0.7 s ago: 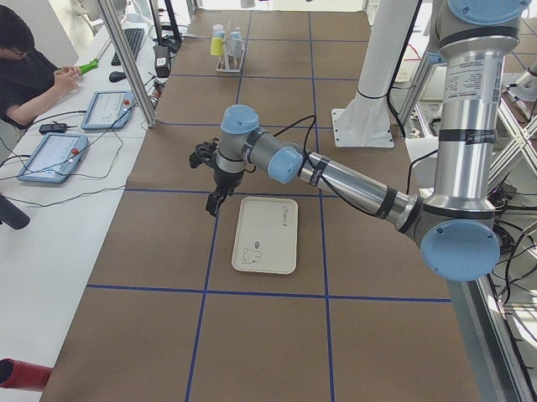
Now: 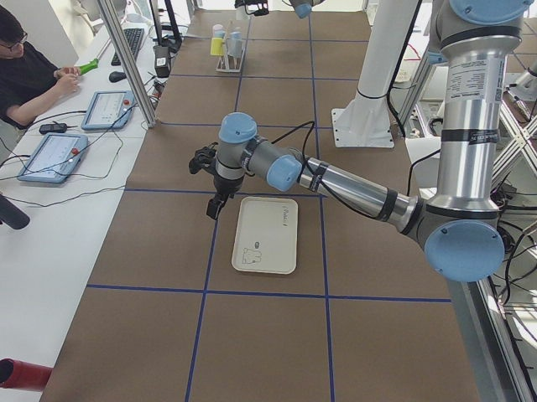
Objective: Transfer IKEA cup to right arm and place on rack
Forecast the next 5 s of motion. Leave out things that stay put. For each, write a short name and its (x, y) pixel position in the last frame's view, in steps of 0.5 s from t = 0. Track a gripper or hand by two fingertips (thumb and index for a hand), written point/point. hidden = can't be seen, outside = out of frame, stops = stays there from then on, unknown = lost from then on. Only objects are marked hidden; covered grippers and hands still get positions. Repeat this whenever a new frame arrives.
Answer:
pale grey cup: (240, 13) (238, 18) (237, 21) (237, 23) (237, 25) (237, 27) (238, 28) stops
hand on the right: (73, 75)/(78, 78) (74, 75)/(79, 78) (74, 72)/(78, 76) (72, 71)/(77, 74) (71, 71)/(76, 75) (71, 71)/(77, 75) (73, 73)/(79, 76) (79, 77)/(86, 82) (83, 83)/(90, 88) (84, 90)/(90, 95) (86, 93)/(91, 98)
robot's right gripper: (243, 5)/(235, 6) (242, 10)/(234, 12) (240, 11)/(232, 13) (240, 12)/(231, 14) (240, 13)/(232, 15) (240, 14)/(232, 17) (241, 15)/(232, 19) (241, 17)/(233, 20) (242, 17)/(232, 21) (240, 15)/(229, 19) (240, 4)/(226, 2)

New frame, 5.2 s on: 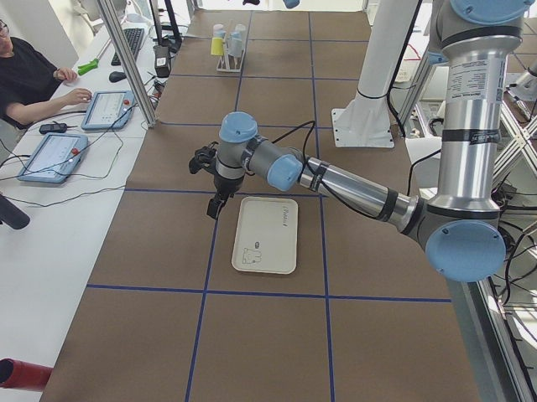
robot's left gripper: (215, 218)/(230, 198) (214, 218)/(229, 198) (211, 222)/(226, 202) (202, 258)/(219, 234) (226, 299)/(239, 270) (249, 319)/(257, 287) (262, 309)/(268, 278) (257, 297)/(265, 267) (254, 294)/(262, 265) (252, 291)/(261, 262) (252, 290)/(261, 261)
robot's right gripper: (243, 2)/outside (258, 1)/outside (273, 6)/outside (281, 8)/(279, 1) stops

